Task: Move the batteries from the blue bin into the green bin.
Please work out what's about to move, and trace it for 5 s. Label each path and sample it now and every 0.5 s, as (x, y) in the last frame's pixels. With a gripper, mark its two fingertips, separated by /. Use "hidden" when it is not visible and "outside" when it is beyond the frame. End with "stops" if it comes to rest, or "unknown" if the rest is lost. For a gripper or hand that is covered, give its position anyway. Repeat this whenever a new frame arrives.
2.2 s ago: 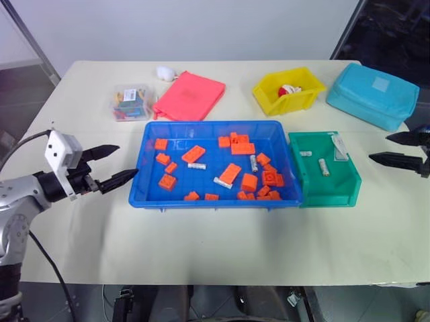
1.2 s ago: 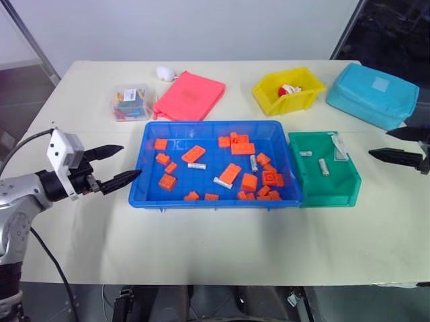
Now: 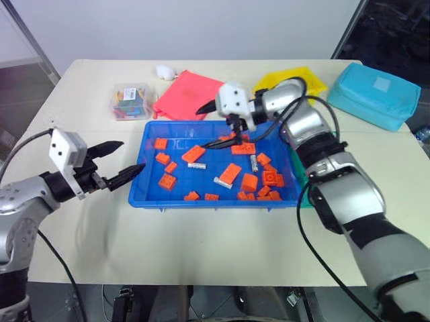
white battery: (196, 166) (195, 166) (192, 166) hidden hidden (192, 166) (192, 166) (191, 164) (223, 117) (282, 117) (315, 154)
long orange brick: (193, 154) (192, 154) (185, 153) stops
left gripper: (124, 142)/(146, 164) (120, 141)/(144, 160) (118, 142)/(144, 160) (114, 141)/(141, 158) (118, 143)/(144, 163) (127, 150)/(149, 173) (125, 150)/(147, 174) (124, 151)/(145, 175) (132, 138)/(151, 163) (155, 128)/(170, 154) (175, 126)/(187, 153)
right gripper: (196, 113)/(200, 147) (187, 135)/(200, 163) (179, 137)/(193, 163) (179, 143)/(191, 165) (181, 134)/(189, 159) (184, 128)/(186, 157) (189, 144)/(188, 168) (192, 157)/(189, 170) (225, 114)/(223, 121) (284, 114)/(280, 122) (326, 143)/(316, 156)

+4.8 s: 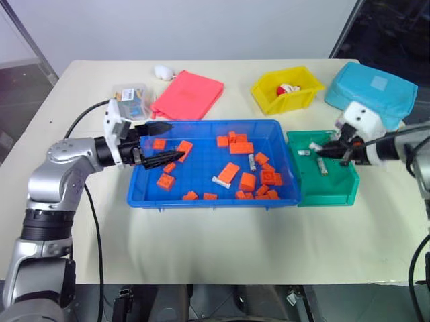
white battery: (318, 148) (312, 164) (312, 164) (312, 164) (312, 164) hidden hidden hidden hidden hidden hidden
white battery: (221, 182) (221, 182) (221, 182) (221, 182) (221, 182) (222, 184) (226, 192) (230, 198) stops
long orange brick: (228, 173) (228, 173) (228, 173) (228, 173) (228, 173) (227, 172) (223, 169) (219, 166) stops
left gripper: (173, 126)/(185, 153) (179, 125)/(188, 152) (176, 129)/(186, 156) (171, 132)/(185, 157) (164, 127)/(182, 151) (160, 130)/(176, 155) (159, 134)/(175, 160) (159, 139)/(174, 166) (161, 141)/(176, 171) stops
right gripper: (320, 146)/(316, 153) (334, 138)/(316, 161) (263, 109)/(265, 145) (223, 144)/(239, 172) (218, 157)/(239, 180) (214, 160)/(234, 178) (208, 153)/(222, 171) (203, 146)/(221, 172) (207, 170)/(225, 199) (206, 176)/(229, 199) (210, 183)/(231, 198)

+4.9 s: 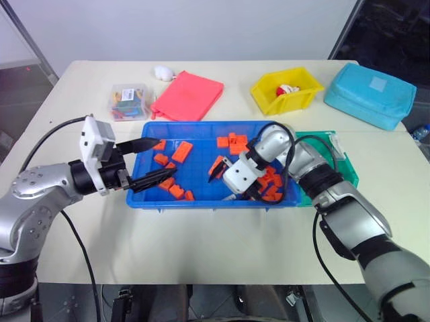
white battery: (230, 198) (220, 193) (226, 145) (298, 129) (326, 162) (319, 178) (323, 180) stops
long orange brick: (183, 151) (183, 151) (185, 151) (187, 151) (183, 151) (183, 151) (186, 150) (186, 150) (186, 150) (190, 150) (191, 150)
long orange brick: (219, 166) (219, 166) (222, 166) (223, 166) (219, 166) (219, 166) (222, 166) (222, 166) (222, 166) (226, 166) (228, 166)
long orange brick: (241, 148) (241, 148) (244, 149) (246, 150) (242, 149) (242, 149) (245, 149) (245, 149) (246, 147) (250, 149) (252, 150)
left gripper: (161, 140)/(177, 169) (157, 137)/(175, 165) (166, 132)/(181, 160) (182, 123)/(196, 150) (189, 131)/(200, 158) (191, 134)/(200, 161) (193, 133)/(204, 163) (192, 135)/(205, 166) (191, 134)/(203, 164) stops
right gripper: (208, 182)/(232, 199) (215, 187)/(224, 194) (226, 141)/(229, 148) (301, 125)/(299, 134) (330, 160)/(326, 167) (327, 101)/(308, 130) (257, 138)/(253, 167) (250, 150)/(246, 178) (253, 149)/(249, 176) (258, 150)/(255, 178) (260, 152)/(259, 179)

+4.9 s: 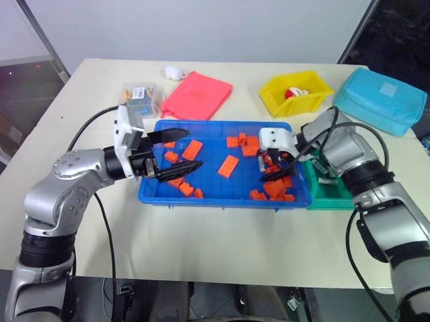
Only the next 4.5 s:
white battery: (261, 164) (260, 164) (259, 163) (258, 161) (257, 160) (259, 160) (257, 162) (259, 154) (313, 140) (337, 144)
left gripper: (190, 132)/(204, 162) (190, 130)/(205, 160) (190, 129)/(205, 159) (190, 129)/(205, 158) (189, 129)/(204, 158) (190, 129)/(205, 157) (190, 128)/(205, 156) (191, 128)/(206, 157) (197, 129)/(208, 158) (201, 131)/(210, 160)
right gripper: (261, 152)/(259, 179) (258, 153)/(256, 177) (256, 153)/(255, 177) (256, 152)/(255, 177) (258, 151)/(256, 173) (259, 151)/(257, 174) (257, 153)/(254, 173) (259, 145)/(257, 164) (311, 131)/(307, 151) (331, 131)/(321, 157)

